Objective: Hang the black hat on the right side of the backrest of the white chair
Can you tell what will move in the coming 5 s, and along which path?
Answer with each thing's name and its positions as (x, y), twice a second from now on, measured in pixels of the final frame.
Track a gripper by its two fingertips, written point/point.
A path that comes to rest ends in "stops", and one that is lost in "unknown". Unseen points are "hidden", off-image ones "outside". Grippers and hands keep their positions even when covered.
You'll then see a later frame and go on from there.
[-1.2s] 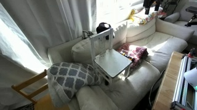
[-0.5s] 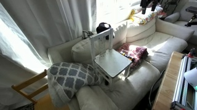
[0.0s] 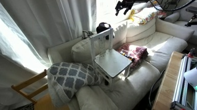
gripper: (124, 15)/(116, 16) (116, 21)/(109, 22) (116, 20)/(109, 21) (112, 21)/(106, 23) (106, 26)/(102, 30) (104, 28)/(99, 32) (105, 24)/(100, 28) (107, 24)/(102, 28) (106, 28)/(103, 30) (105, 28)/(105, 28) (107, 22)/(107, 22)

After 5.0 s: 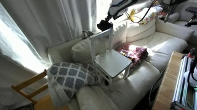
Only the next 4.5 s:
black hat: (105, 27) (108, 19) (111, 22) (115, 27) (115, 33) (116, 38) stops
gripper: (107, 22)/(107, 22) (110, 14)/(109, 14) (114, 17)/(114, 17) (119, 21)/(119, 22) (122, 26)/(122, 26) (120, 28)/(120, 29) (123, 23)/(121, 25) (127, 12)/(125, 15) (132, 8)/(131, 9) (133, 7)/(134, 7)

